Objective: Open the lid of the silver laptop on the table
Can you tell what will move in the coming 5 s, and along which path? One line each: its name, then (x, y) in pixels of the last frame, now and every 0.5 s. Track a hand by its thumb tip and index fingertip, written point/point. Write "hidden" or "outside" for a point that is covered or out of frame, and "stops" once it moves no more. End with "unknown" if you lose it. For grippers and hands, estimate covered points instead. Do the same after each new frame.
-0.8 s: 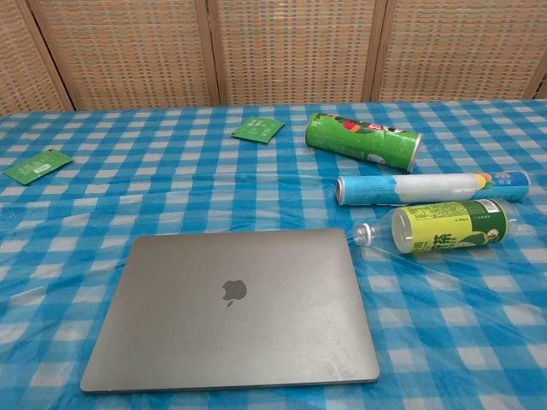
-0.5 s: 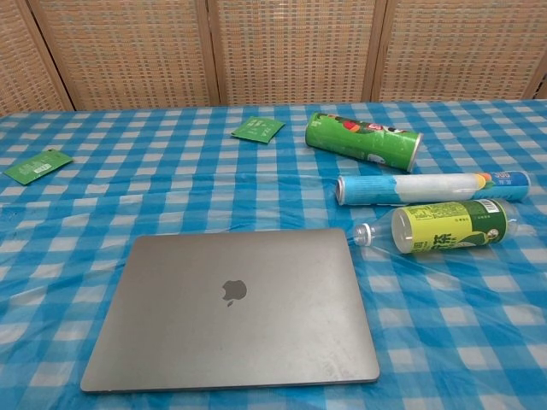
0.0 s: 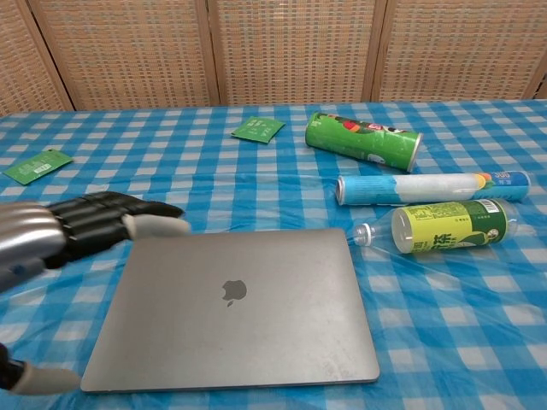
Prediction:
silver laptop: (234, 312) (234, 312) (234, 312) (234, 312) (234, 312) (238, 302) (243, 282) (243, 263) (237, 257) (239, 250) (250, 243)
left robot hand: (79, 380)/(189, 228) (145, 390)/(250, 261) (201, 398)/(301, 289) (215, 399)/(312, 293) (221, 396)/(313, 295) (230, 375)/(310, 292) (233, 319)/(305, 250) (229, 245)/(291, 177) (224, 208)/(268, 141) (230, 198)/(249, 184) (244, 185)/(261, 180)

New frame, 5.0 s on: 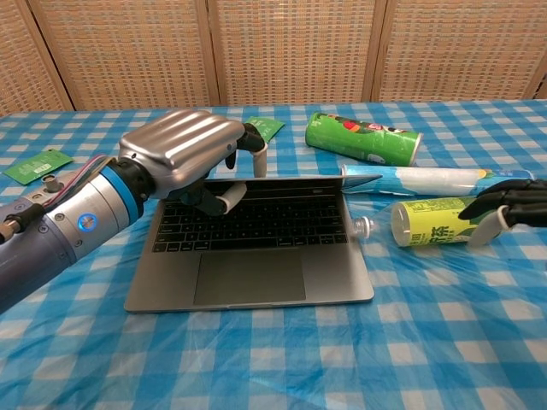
silver laptop: (250, 243) (252, 242) (252, 240) (251, 231) (249, 212) (246, 198) (246, 192) stops
left robot hand: (244, 185)/(261, 180) (246, 181)/(262, 172) (245, 176)/(262, 166) (238, 161)/(264, 129) (216, 131)/(252, 69) (192, 108)/(221, 51) (182, 90)/(208, 37) (173, 74)/(201, 22) (155, 39)/(185, 8) (134, 0)/(164, 0) outside
right robot hand: (545, 269)/(470, 245) (456, 279)/(396, 269) (397, 290)/(349, 288) (390, 298)/(348, 298) (391, 298)/(354, 302) (391, 297)/(357, 304) (390, 297)/(357, 305) (392, 298)/(358, 307) (391, 252)/(351, 260) (451, 139)/(403, 134) (545, 73)/(497, 56)

